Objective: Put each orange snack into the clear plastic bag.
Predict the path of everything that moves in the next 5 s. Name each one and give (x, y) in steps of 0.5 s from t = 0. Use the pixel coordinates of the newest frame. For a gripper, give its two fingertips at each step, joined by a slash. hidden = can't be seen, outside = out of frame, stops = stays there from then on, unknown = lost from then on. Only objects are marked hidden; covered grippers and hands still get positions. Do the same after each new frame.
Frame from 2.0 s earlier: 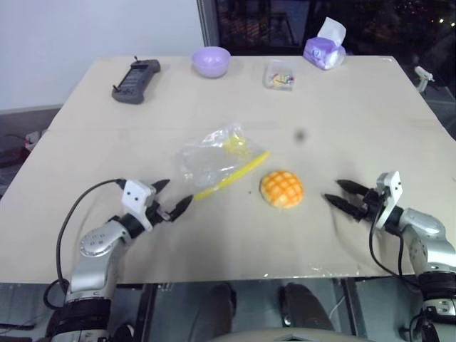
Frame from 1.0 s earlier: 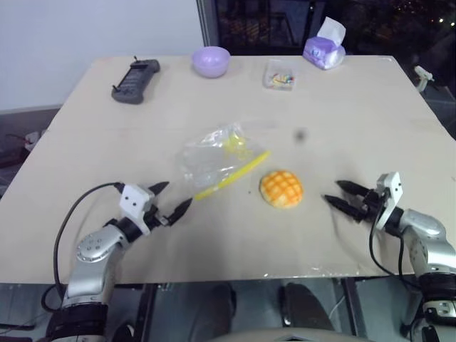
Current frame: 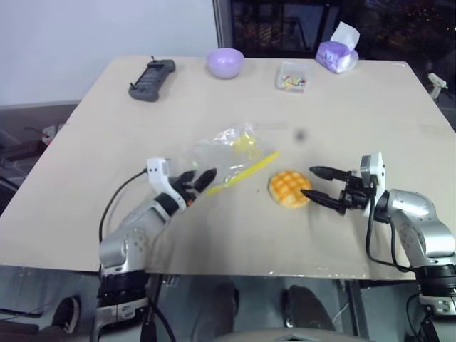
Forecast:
clear plastic zip bag with yellow seal: (232, 157) (256, 153) (252, 150) (241, 154) (241, 153) (240, 152) (241, 136) (239, 133) (239, 133) (239, 130) (231, 131)
round orange bun: (290, 189) (292, 190) (288, 187) (282, 173) (281, 172) (279, 172) (276, 171) (273, 170) stops
left gripper: (195, 170)/(217, 169) (236, 169)/(239, 167) (234, 167)/(237, 165) (234, 162)/(237, 160) (231, 165)/(234, 164) (227, 170)/(229, 169) (224, 134)/(236, 143) (229, 127)/(241, 142) (231, 126)/(242, 141) (232, 136)/(234, 138) (225, 140)/(227, 142)
right gripper: (309, 168)/(300, 190) (309, 167)/(299, 190) (303, 160)/(292, 182) (286, 132)/(276, 157) (275, 138)/(272, 152) (267, 140)/(269, 145) (259, 123)/(258, 126) (253, 120)/(251, 123) (251, 119)/(249, 122) (249, 118)/(247, 120) (248, 108)/(240, 125)

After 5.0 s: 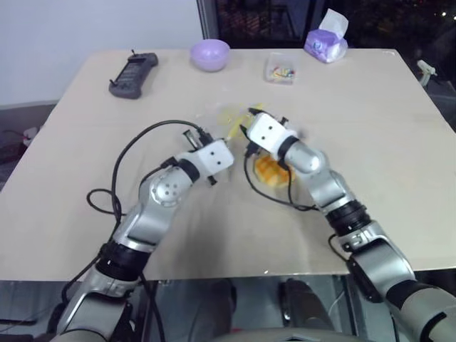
clear plastic zip bag with yellow seal: (231, 131) (230, 139) (232, 138) (233, 137) (235, 134) (237, 132) (236, 134) (235, 133) (235, 132) (240, 133) (246, 135)
left gripper: (225, 140)/(227, 142) (225, 148)/(227, 151) (222, 151)/(224, 155) (217, 140)/(223, 155) (211, 137)/(217, 151) (208, 138)/(213, 150) (213, 144)/(215, 148) (214, 145)/(216, 148) (216, 144)/(218, 147) (221, 145)/(222, 148) (228, 148)/(229, 151)
right gripper: (248, 108)/(240, 125) (261, 107)/(253, 137) (256, 124)/(258, 129) (257, 124)/(259, 129) (260, 120)/(260, 125) (260, 117)/(258, 123) (257, 121)/(256, 126) (262, 114)/(253, 140) (248, 131)/(245, 139) (244, 137)/(241, 141) (253, 135)/(251, 139)

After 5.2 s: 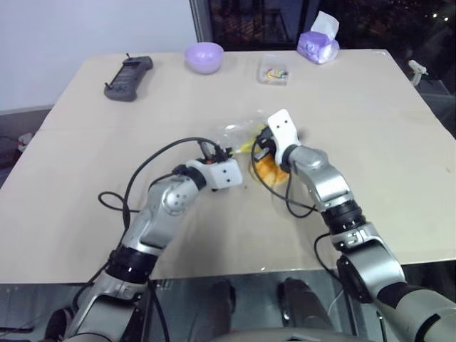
clear plastic zip bag with yellow seal: (249, 135) (247, 136) (243, 138) (239, 137) (237, 132) (237, 129) (240, 131) (247, 135) (252, 139) (256, 142) (256, 142)
round orange bun: (269, 168) (269, 168) (259, 178) (253, 184) (255, 184) (257, 181) (261, 167) (266, 148) (265, 143) stops
left gripper: (231, 149)/(232, 152) (230, 150)/(232, 153) (226, 146)/(227, 149) (220, 141)/(221, 144) (213, 138)/(215, 141) (209, 137)/(211, 140) (213, 139)/(215, 141) (224, 143)/(226, 147) (238, 149)/(239, 153) (246, 153)/(247, 157) (242, 150)/(243, 154)
right gripper: (256, 135)/(254, 139) (263, 118)/(250, 150) (254, 124)/(244, 160) (253, 131)/(242, 163) (261, 144)/(247, 175) (262, 171)/(254, 193) (270, 165)/(265, 174) (276, 146)/(270, 155) (275, 142)/(269, 149) (275, 136)/(266, 148) (286, 138)/(277, 156)

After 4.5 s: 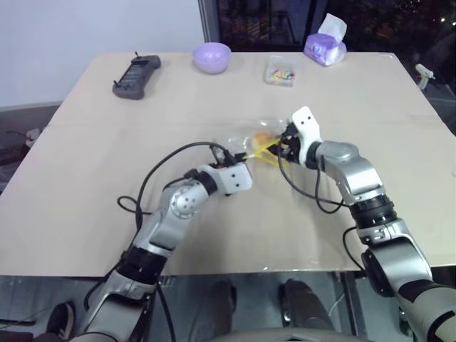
clear plastic zip bag with yellow seal: (256, 142) (256, 142) (257, 142) (258, 142) (262, 140) (267, 133) (270, 127) (271, 126) (274, 127) stops
round orange bun: (265, 141) (264, 143) (263, 146) (263, 147) (265, 144) (269, 139) (271, 135) (271, 135) (274, 136) stops
left gripper: (246, 153)/(247, 157) (242, 150)/(243, 154) (238, 147)/(240, 151) (237, 146)/(238, 150) (235, 144)/(237, 148) (233, 134)/(234, 138) (231, 114)/(233, 119) (233, 109)/(235, 114) (238, 108)/(239, 114) stops
right gripper: (275, 136)/(266, 148) (286, 138)/(277, 156) (298, 141)/(287, 164) (302, 144)/(295, 163) (302, 140)/(299, 149) (312, 129)/(309, 138) (328, 112)/(321, 131) (285, 103)/(281, 128) (249, 99)/(249, 125) (240, 106)/(242, 121) (241, 112)/(242, 117)

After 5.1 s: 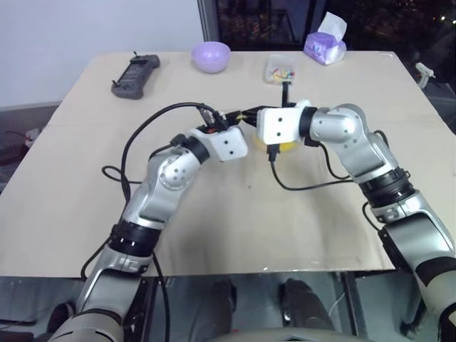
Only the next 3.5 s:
clear plastic zip bag with yellow seal: (276, 129) (272, 130) (270, 133) (270, 134) (271, 130) (271, 122) (270, 134) (269, 153)
round orange bun: (276, 137) (274, 138) (275, 140) (276, 142) (277, 139) (279, 127) (280, 132) (279, 147)
left gripper: (240, 111)/(242, 117) (237, 113)/(239, 118) (233, 114)/(234, 120) (233, 113)/(234, 119) (233, 107)/(234, 112) (236, 111)/(237, 116) (225, 145)/(233, 155) (208, 183)/(224, 201)
right gripper: (242, 112)/(242, 117) (249, 113)/(249, 118) (272, 110)/(272, 115) (289, 112)/(289, 117) (301, 103)/(300, 109) (306, 110)/(305, 115) (322, 145)/(316, 157) (342, 181)/(330, 202)

